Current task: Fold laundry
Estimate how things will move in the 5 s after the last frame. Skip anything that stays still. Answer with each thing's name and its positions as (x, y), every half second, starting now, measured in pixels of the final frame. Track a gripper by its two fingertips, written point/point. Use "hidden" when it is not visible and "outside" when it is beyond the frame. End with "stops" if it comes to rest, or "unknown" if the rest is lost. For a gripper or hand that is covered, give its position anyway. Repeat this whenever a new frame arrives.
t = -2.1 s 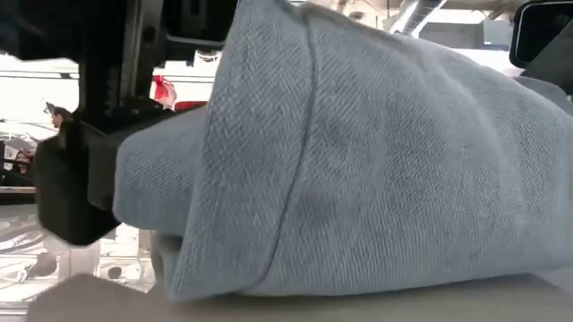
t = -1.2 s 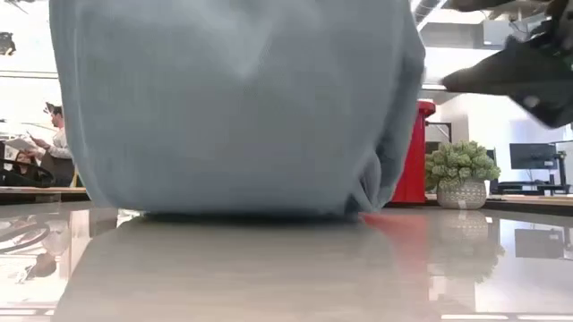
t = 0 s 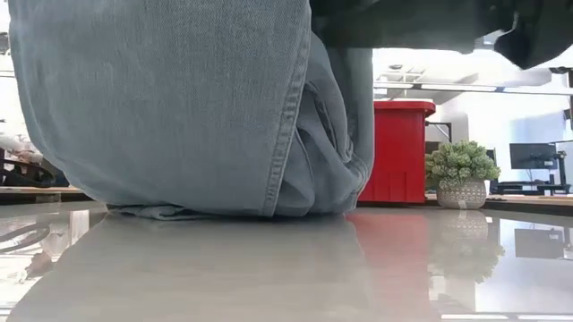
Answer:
light blue denim jeans: (193, 97) (194, 97) (185, 97) (165, 99) (161, 100) (160, 100) (152, 104) (141, 113) (133, 123) (130, 127) (127, 131)
robot's right gripper: (311, 40)/(302, 12) (310, 74)/(310, 37) outside (406, 30)/(389, 69) (283, 50)/(284, 134) (234, 43)/(241, 111) (250, 8)/(250, 11) (245, 20)/(245, 22) (262, 72)/(266, 107) (381, 73)/(364, 148) (328, 125)/(341, 158)

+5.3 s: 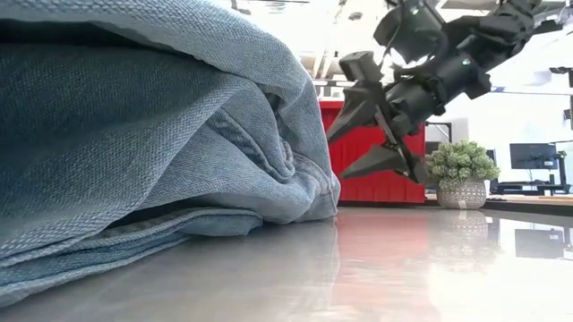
light blue denim jeans: (125, 134) (124, 134) (122, 134) (123, 134) (128, 132) (124, 130) (108, 139) (91, 163) (91, 163) (91, 163) (107, 170)
robot's left gripper: outside (130, 139)/(146, 107) (147, 177)/(164, 159) (172, 202)/(187, 185) (195, 188)/(196, 187) (225, 101)/(225, 100) (156, 85)/(156, 85) (115, 130)/(120, 122) (137, 93)/(144, 70) (126, 139)/(125, 120) (76, 153)/(77, 142)
robot's right gripper: (315, 145)/(335, 177) (304, 170)/(327, 203) (296, 172)/(318, 207) (296, 173)/(319, 208) (305, 187)/(313, 199) (316, 123)/(316, 123) (247, 95)/(248, 96) (243, 149)/(247, 152) (247, 106)/(264, 130) (179, 100)/(194, 125) (232, 200)/(233, 200)

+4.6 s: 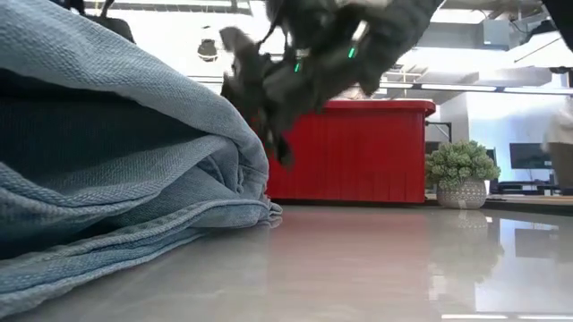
light blue denim jeans: (91, 163) (114, 174) (127, 177) (127, 178) (126, 184) (126, 190) (125, 192) (125, 192) (124, 192) (123, 192) (121, 197)
robot's left gripper: (109, 154)/(108, 139) (103, 110)/(104, 96) (104, 138)/(102, 126) (80, 153)/(77, 141) (134, 153)/(136, 146) (128, 168)/(134, 163) (118, 119)/(118, 106) (18, 205)/(14, 188) (28, 64)/(12, 34) outside outside
robot's right gripper: (183, 135)/(196, 152) (240, 201)/(240, 201) (229, 87)/(229, 88) (222, 204)/(223, 205) (219, 101)/(219, 101) (218, 196)/(218, 196) (229, 125)/(229, 126) (250, 186)/(251, 187) (219, 80)/(219, 80) (188, 176)/(189, 177) (155, 89)/(156, 90)

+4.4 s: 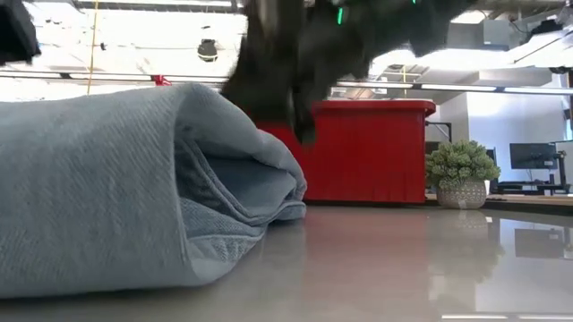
light blue denim jeans: (124, 191) (121, 196) (119, 200) (112, 231) (107, 244) (107, 238) (107, 236) (107, 236) (107, 236) (108, 236) (114, 233)
robot's left gripper: outside outside outside outside outside outside (62, 64)/(61, 63) (49, 137)/(67, 112) (54, 185)/(90, 142) (73, 208)/(108, 171) (88, 219)/(118, 185)
robot's right gripper: (186, 126)/(187, 127) (175, 156)/(176, 157) (39, 25)/(42, 29) outside (51, 101)/(52, 102) (91, 273)/(92, 273) (200, 62)/(203, 68) (323, 97)/(332, 123) (297, 136)/(327, 202) (234, 155)/(268, 217) (228, 166)/(263, 215)

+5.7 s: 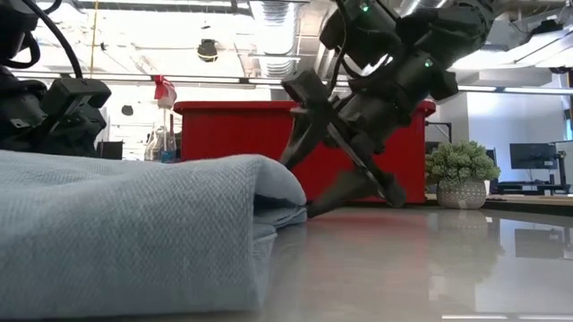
light blue denim jeans: (125, 233) (124, 234) (113, 234) (175, 224) (186, 91) (211, 73) (233, 82) (253, 93) (273, 104) (294, 115) (295, 113)
robot's left gripper: (90, 214)/(104, 199) (80, 218)/(105, 189) (76, 219)/(97, 195) (124, 134)/(124, 133) outside outside outside (202, 39)/(202, 38) outside outside outside
robot's right gripper: (267, 179)/(302, 215) (250, 188)/(292, 234) (239, 203)/(272, 242) (246, 150)/(251, 158) outside/(279, 3) outside (277, 14)/(279, 14) (288, 61)/(289, 59) (333, 41)/(332, 40) (502, 25)/(442, 52) outside

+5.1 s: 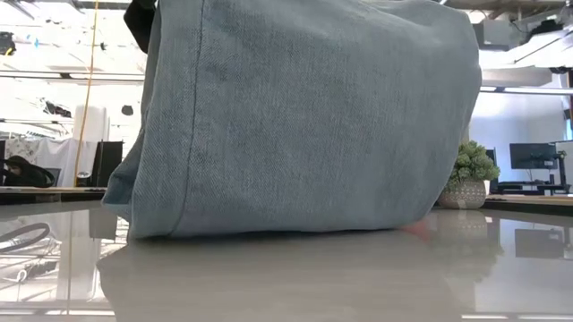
light blue denim jeans: (295, 113) (295, 113) (259, 108) (233, 104) (322, 109) (321, 91) (335, 113) (349, 135) (353, 155) (341, 172) (329, 190)
robot's left gripper: outside outside outside outside outside outside (172, 8)/outside (216, 49)/(220, 22) (309, 66)/(308, 22) (230, 160)/(220, 119) (178, 189)/(166, 167)
robot's right gripper: outside outside outside/(282, 19) outside/(271, 12) outside/(325, 6) (321, 48)/(321, 46) (310, 109)/(310, 105) outside/(367, 76) outside/(417, 35) outside/(551, 123) outside/(544, 188)

